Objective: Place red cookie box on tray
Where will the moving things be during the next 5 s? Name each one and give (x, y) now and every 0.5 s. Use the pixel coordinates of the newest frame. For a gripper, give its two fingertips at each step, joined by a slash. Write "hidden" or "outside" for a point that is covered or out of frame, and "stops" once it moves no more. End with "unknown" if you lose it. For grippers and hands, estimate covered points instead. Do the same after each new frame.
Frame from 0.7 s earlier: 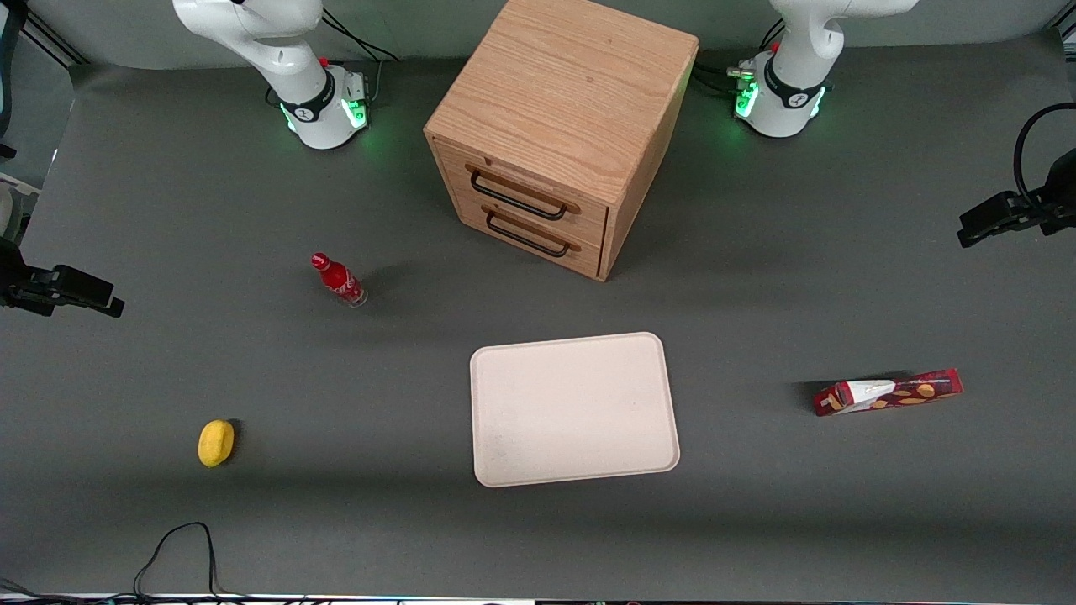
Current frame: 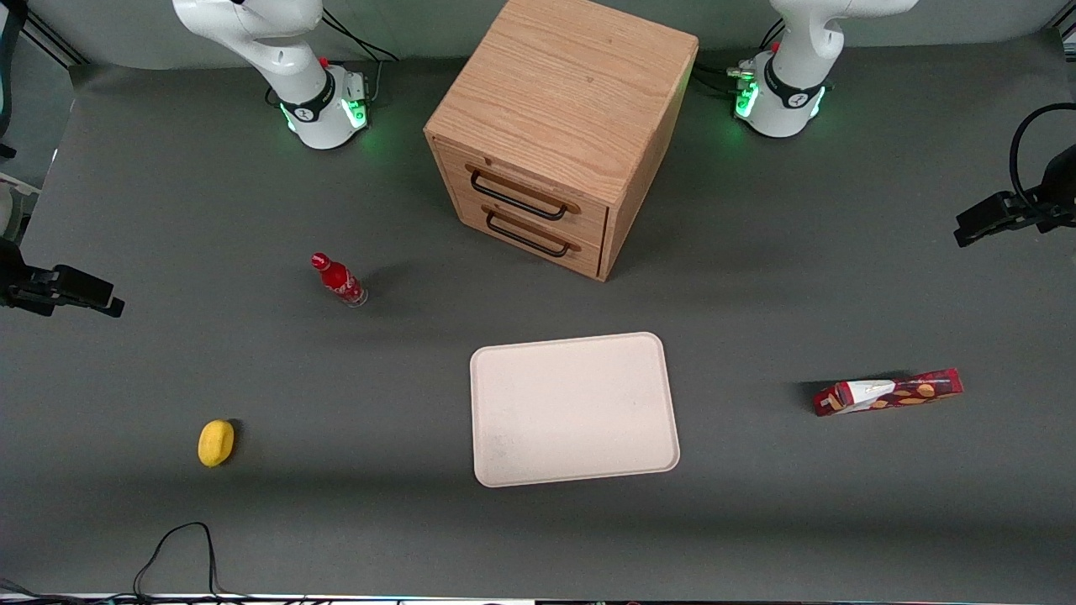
red cookie box: (888, 393) (888, 393) (888, 393) (888, 393) (888, 393) (888, 393) (888, 393) (888, 393) (887, 393) (899, 379) (926, 348)
gripper: (960, 240)/(1034, 227) (959, 236)/(1035, 224) (1018, 259)/outside outside (1062, 324)/outside (998, 355)/(1018, 413) (918, 372)/(933, 423) (897, 364)/(911, 412) (888, 372)/(898, 403) (893, 388)/(894, 390) (921, 359)/(922, 361)

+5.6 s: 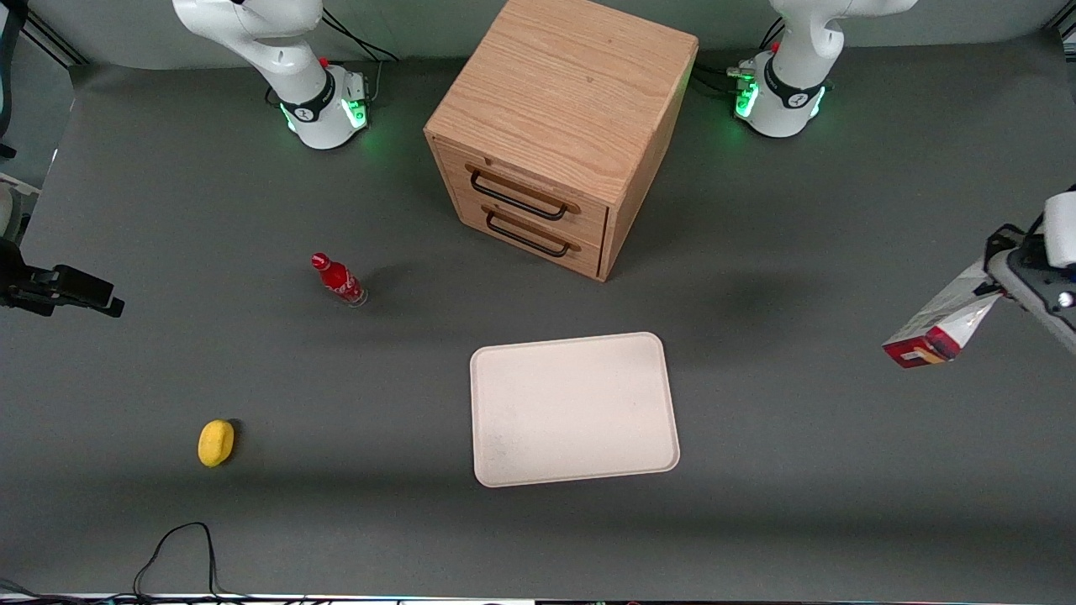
red cookie box: (960, 309) (832, 328) (703, 346) (664, 365) (647, 385) (640, 393) stops
gripper: (982, 291)/(984, 293) (846, 307)/(848, 308) (689, 337)/(691, 338) (668, 374)/(670, 374) (635, 389)/(636, 389) (636, 389)/(638, 389) (629, 392)/(650, 391) (641, 381)/(693, 377) (776, 333)/(837, 330) (911, 270)/(976, 265) (898, 247)/(962, 242)

